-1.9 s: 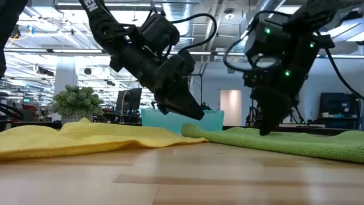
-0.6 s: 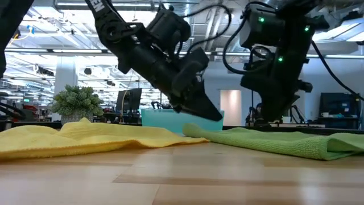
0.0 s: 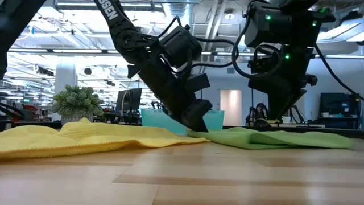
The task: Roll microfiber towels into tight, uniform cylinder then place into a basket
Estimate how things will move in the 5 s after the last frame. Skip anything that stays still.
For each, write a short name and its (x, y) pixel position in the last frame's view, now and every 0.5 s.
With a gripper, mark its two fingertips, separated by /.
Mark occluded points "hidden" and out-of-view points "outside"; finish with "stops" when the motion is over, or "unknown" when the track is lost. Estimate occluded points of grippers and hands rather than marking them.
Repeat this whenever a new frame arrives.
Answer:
green microfiber towel: (269, 138) (266, 138) (266, 138) (265, 139) (263, 139) (260, 140) (258, 140) stops
yellow microfiber towel: (88, 140) (88, 140) (88, 140) (88, 140) (88, 140) (86, 140) (86, 140) (85, 140) (76, 137) (63, 132) (63, 132)
robot's left gripper: (203, 133)/(206, 134) (212, 112)/(214, 114) (241, 124)/(242, 127) (230, 144)/(228, 147) (193, 150)/(189, 152) (186, 137)/(181, 141) (184, 82)/(180, 85) (143, 124)/(139, 128) (109, 137)/(107, 140) (100, 112)/(99, 116) (159, 95)/(158, 99)
robot's right gripper: (272, 119)/(277, 118) (274, 119)/(279, 117) (273, 97)/(278, 97) (273, 89)/(278, 90) (271, 90)/(276, 91) (269, 90)/(274, 90) (276, 65)/(278, 67) (284, 32)/(283, 37) (275, 38)/(276, 42) (276, 37)/(276, 41) (306, 47)/(300, 49)

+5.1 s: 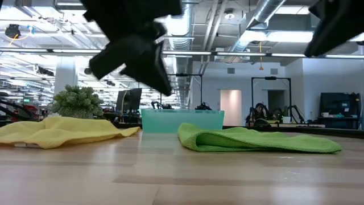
green microfiber towel: (257, 140) (257, 140) (257, 140) (257, 140) (256, 139) (255, 139) (246, 139) (254, 135) (263, 130) (259, 130) (255, 129)
robot's left gripper: (172, 90)/(171, 94) (193, 90)/(191, 92) (199, 85)/(197, 88) (199, 90)/(194, 95) (215, 127)/(210, 141) (212, 146)/(210, 157) (213, 152)/(213, 153) (208, 136)/(207, 136) (187, 122)/(187, 122) (183, 97)/(183, 97) (183, 98)/(183, 98)
robot's right gripper: (315, 56)/(307, 56) (354, 121)/(340, 114) (355, 134)/(327, 119) (337, 157)/(310, 135) (330, 152)/(308, 132) (320, 152)/(304, 137) (304, 147)/(302, 145) (318, 143)/(317, 143) (333, 115)/(333, 115) (350, 125)/(345, 124) (363, 161)/(350, 155)

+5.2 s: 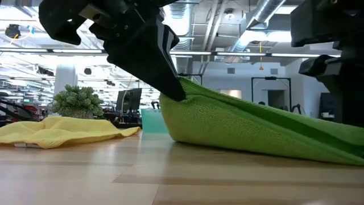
green microfiber towel: (253, 129) (250, 129) (250, 128) (249, 128) (248, 128) (252, 124) (253, 100) (248, 85) (236, 116) (239, 124) (240, 126)
robot's left gripper: (183, 98)/(183, 98) (183, 98)/(183, 98) (187, 100)/(187, 100) (182, 104)/(182, 104) (180, 105)/(180, 105) (170, 110)/(170, 110) (152, 77)/(152, 77) (166, 36)/(166, 36) (177, 81)/(177, 81) (182, 106)/(182, 106) (184, 111)/(184, 111)
robot's right gripper: outside/(349, 153) outside/(342, 71) outside/(346, 104) outside/(320, 144) (344, 172)/(328, 163) (344, 156)/(343, 155) outside outside (312, 105)/(311, 104) (305, 107)/(305, 107) (305, 113)/(304, 112)

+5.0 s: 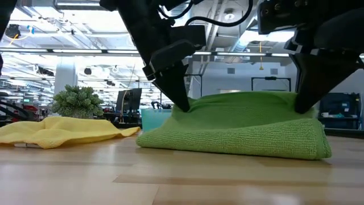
green microfiber towel: (240, 126) (241, 128) (240, 133) (239, 138) (238, 140) (237, 141) (233, 141) (235, 141) stops
robot's left gripper: (184, 111)/(184, 111) (184, 110)/(185, 111) (182, 110)/(183, 112) (191, 115)/(191, 117) (196, 122)/(196, 124) (192, 141)/(190, 145) (190, 138)/(191, 141) (189, 138)/(189, 143) (194, 127)/(193, 130) (168, 80)/(166, 82) (154, 66)/(154, 64)
robot's right gripper: (305, 113)/(304, 112) (305, 114)/(303, 113) (302, 113)/(296, 106) (336, 112)/(323, 102) (288, 103)/(283, 100) (292, 131)/(290, 130) (309, 148)/(308, 147) (329, 144)/(327, 142) (324, 84)/(323, 83) (312, 56)/(312, 56) (301, 76)/(301, 76)

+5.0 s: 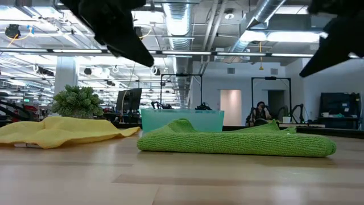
green microfiber towel: (237, 141) (237, 141) (237, 141) (237, 141) (237, 141) (241, 141) (244, 140) (245, 137) (244, 134) (242, 131) (239, 129)
robot's left gripper: (154, 66)/(154, 64) (157, 84)/(158, 80) (152, 94)/(153, 87) (160, 118)/(162, 109) (175, 138)/(180, 129) (180, 139)/(181, 135) (179, 139)/(178, 139) (180, 138)/(180, 138) (180, 129)/(180, 129) (174, 126)/(173, 126) (174, 108)/(174, 108)
robot's right gripper: (301, 76)/(301, 76) (288, 81)/(288, 82) (280, 106)/(283, 112) (270, 130)/(276, 139) (261, 134)/(268, 143) (267, 140)/(267, 141) (268, 136)/(268, 136) (271, 126)/(271, 126) (268, 111)/(267, 110) (272, 109)/(272, 109) (283, 115)/(283, 115)

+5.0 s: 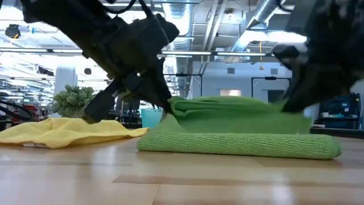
green microfiber towel: (239, 129) (232, 134) (231, 134) (229, 133) (227, 133) (227, 133) (227, 134) (231, 136) (235, 139) stops
robot's left gripper: (174, 108)/(174, 108) (166, 117)/(165, 117) (149, 140)/(148, 141) (152, 105)/(152, 106) (193, 109)/(192, 109) (190, 112)/(190, 112) (188, 109)/(188, 109) (176, 137)/(176, 137) (171, 143)/(170, 143) stops
robot's right gripper: (283, 115)/(283, 115) (282, 142)/(281, 141) (283, 148)/(283, 147) (283, 150)/(283, 149) (284, 151)/(283, 150) (285, 151)/(284, 151) (284, 152)/(283, 151) (284, 152)/(282, 150) (313, 135)/(294, 123) (269, 93)/(267, 85) (269, 130)/(266, 126)

